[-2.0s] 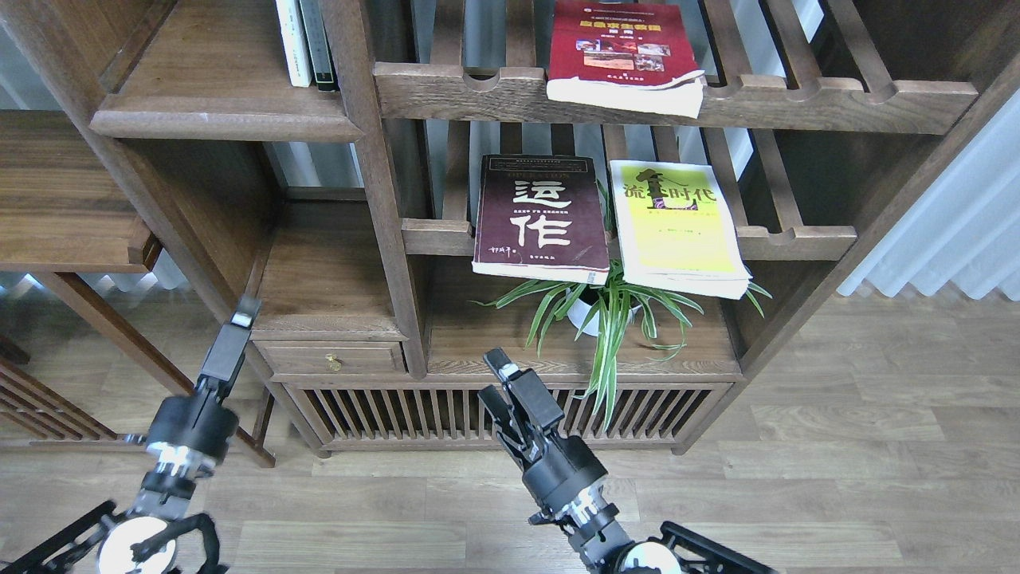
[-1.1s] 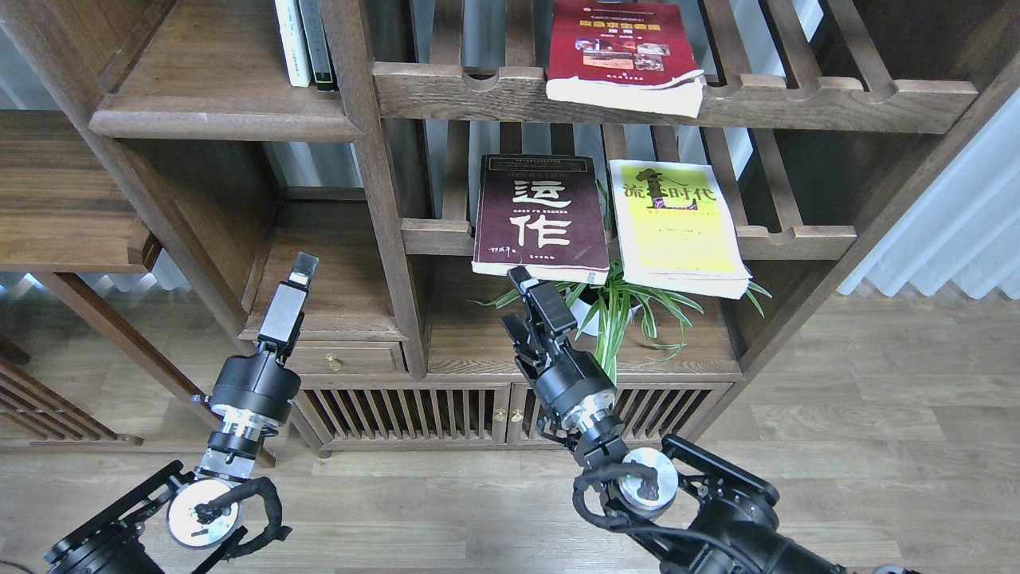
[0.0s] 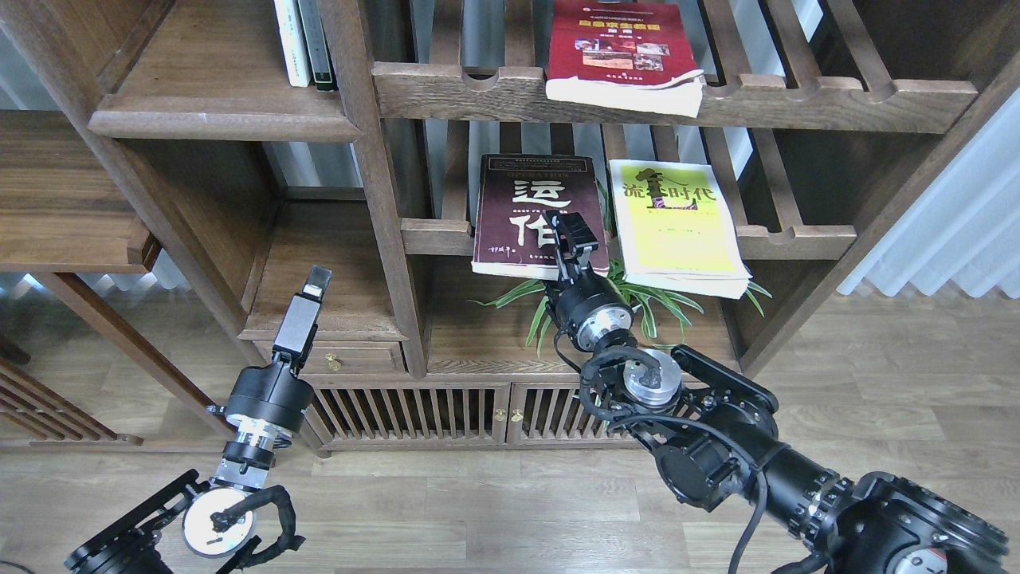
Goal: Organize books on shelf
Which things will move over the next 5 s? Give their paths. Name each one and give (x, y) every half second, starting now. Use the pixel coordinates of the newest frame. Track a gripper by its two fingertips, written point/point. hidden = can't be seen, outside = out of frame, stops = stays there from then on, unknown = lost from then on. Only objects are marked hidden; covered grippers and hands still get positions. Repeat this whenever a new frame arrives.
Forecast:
maroon book with white characters: (540, 217) (539, 214) (545, 200) (524, 188) (523, 204) (550, 246) (532, 290) (467, 333) (447, 350) (435, 373) (428, 375)
robot's left gripper: (292, 270)/(364, 299) (295, 272)/(366, 301) (295, 277)/(365, 305) (284, 282)/(353, 307) (258, 284)/(331, 303) (266, 288)/(333, 303) (283, 306)/(342, 328) (311, 320)/(363, 349) (328, 326)/(378, 356) (377, 346)/(422, 380) (395, 366)/(433, 399)
robot's right gripper: (578, 242)/(522, 253) (584, 245)/(550, 249) (579, 220)/(575, 220) (571, 207)/(568, 207) (556, 214)/(554, 214) (599, 272)/(597, 273) (571, 313)/(570, 314) (520, 344)/(517, 345) (501, 362)/(498, 363) (486, 381)/(484, 382) (467, 382)/(465, 383)

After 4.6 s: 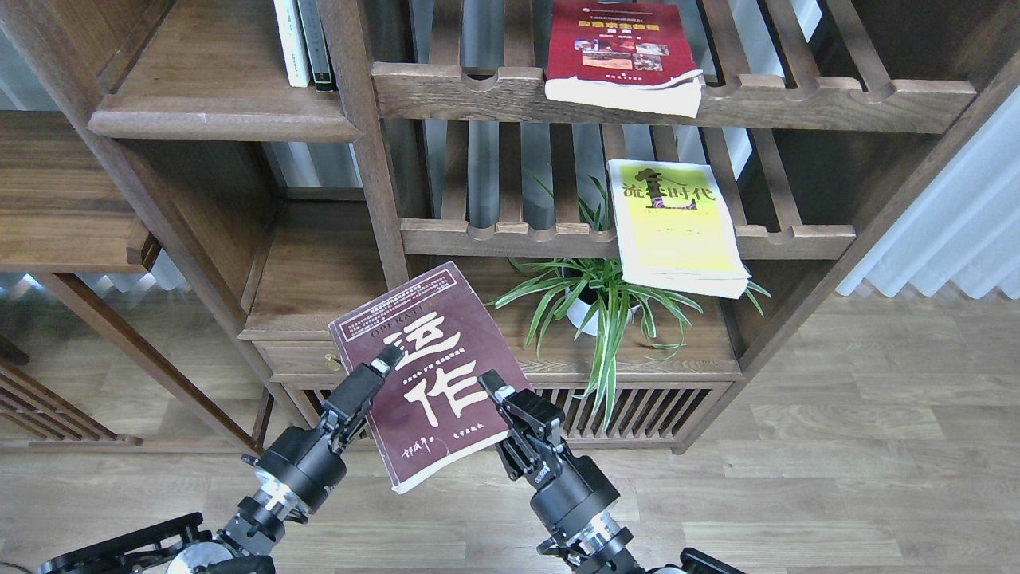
maroon book with white characters: (430, 375) (427, 375) (423, 376) (421, 374) (426, 371) (417, 375) (433, 372) (459, 349) (477, 276) (425, 158) (308, 75)
robot's left gripper: (381, 349)/(425, 384) (394, 367)/(431, 399) (410, 374)/(423, 385) (428, 378)/(431, 381) (422, 377)/(425, 380) (406, 380)/(408, 382) (421, 363)/(422, 364) (446, 355)/(446, 356) (489, 276)/(489, 276) (398, 154)/(398, 154) (266, 40)/(266, 40)
robot's right gripper: (479, 382)/(477, 383) (464, 384)/(462, 386) (463, 379)/(460, 381) (473, 369)/(470, 371) (496, 364)/(452, 387) (546, 340)/(488, 363) (581, 341)/(524, 357) (583, 347)/(526, 364) stops

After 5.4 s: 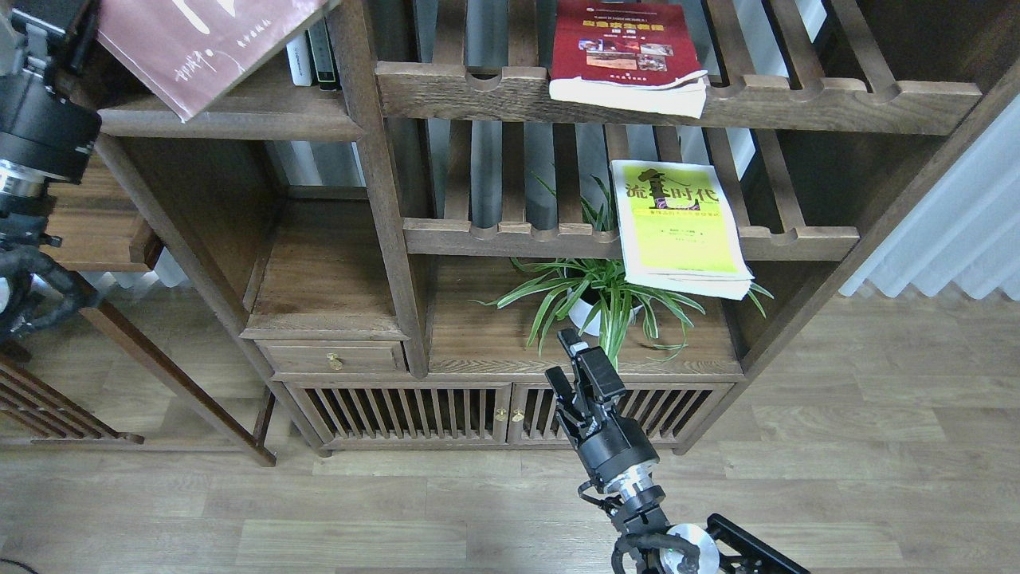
maroon book with white characters: (204, 16) (34, 7) (99, 13) (106, 13) (127, 14) (147, 15) (198, 19) (203, 8) (218, 10) (228, 24) (234, 27)
robot's right gripper: (584, 345)/(528, 364) (573, 341)/(517, 362) (553, 351)/(497, 377) (542, 361)/(487, 389) (537, 363)/(482, 392) (532, 368)/(478, 398) (525, 374)/(471, 406) (525, 378)/(470, 409) (524, 378)/(470, 410) (517, 380)/(463, 412) (515, 380)/(460, 412)

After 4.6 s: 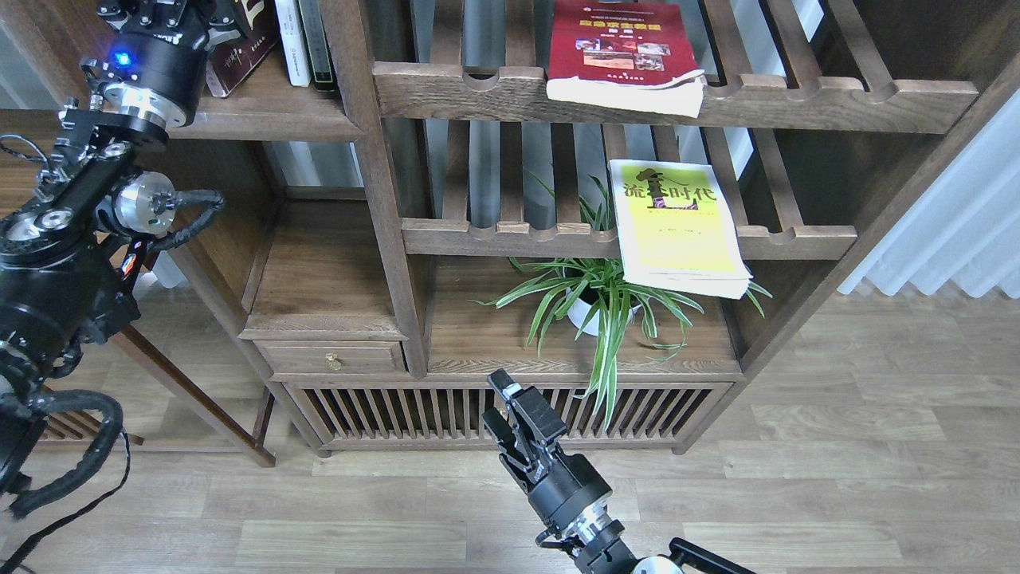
maroon book with white characters: (229, 25) (235, 27) (240, 28) (246, 29) stops
robot's left gripper: outside outside outside outside outside outside outside outside (234, 79)/(326, 114) (304, 203)/(386, 239) (326, 243)/(402, 274)
robot's right gripper: (516, 380)/(462, 412) (514, 379)/(460, 412) (514, 380)/(459, 412) (514, 383)/(460, 415) (518, 382)/(463, 414) (518, 371)/(462, 402) (543, 315)/(484, 338) (553, 296)/(492, 315) (569, 278)/(505, 296) (654, 270)/(591, 273) (672, 290)/(611, 288)

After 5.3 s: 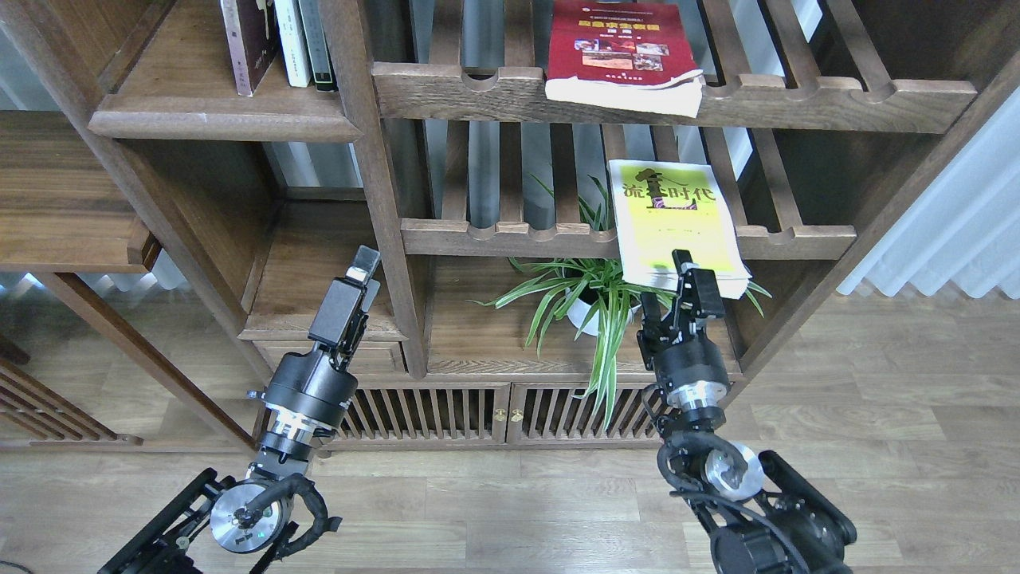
yellow book: (677, 226) (677, 226) (677, 226) (677, 226) (678, 225) (682, 220) (660, 227) (591, 273) (537, 311) (509, 331) (485, 344)
robot's left gripper: (343, 250)/(418, 283) (370, 252)/(442, 290) (396, 267)/(463, 311) (403, 270)/(468, 316) (403, 271)/(469, 317) (398, 285)/(461, 330) (389, 295)/(453, 334) (363, 273)/(424, 315) (370, 286)/(428, 332) (389, 310)/(444, 359) (407, 315)/(463, 362)
robot's right gripper: (690, 282)/(630, 277) (685, 265)/(628, 262) (685, 248)/(639, 246) (680, 249)/(647, 247) (669, 247)/(663, 247) (672, 235)/(670, 234) (663, 239)/(660, 238) (600, 296)/(596, 297) (541, 341)/(537, 342) (519, 353)/(515, 355) (498, 366)/(493, 369)

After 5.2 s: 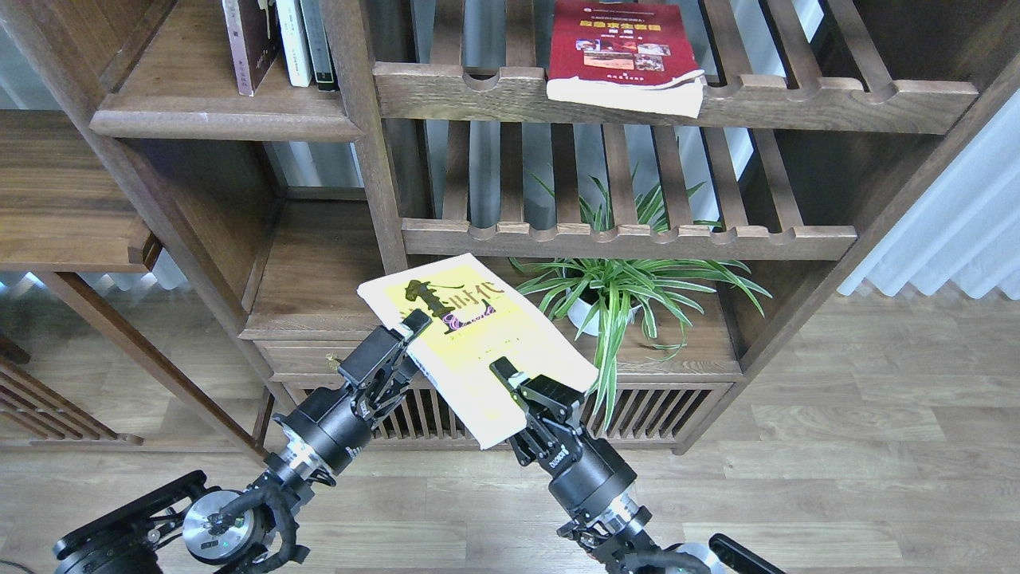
yellow book: (477, 348) (462, 354) (460, 351) (457, 349) stops
robot's left gripper: (407, 315)/(463, 362) (419, 315)/(474, 359) (438, 326)/(465, 348) (444, 334)/(448, 337) (442, 334)/(446, 337) stops
robot's right gripper: (491, 367)/(486, 370) (477, 376)/(472, 380) (476, 377)/(471, 380) (473, 375)/(468, 378) (483, 366)/(455, 384) (496, 362)/(459, 386) (477, 369)/(474, 371) (493, 363)/(457, 386) (477, 371)/(473, 373) stops

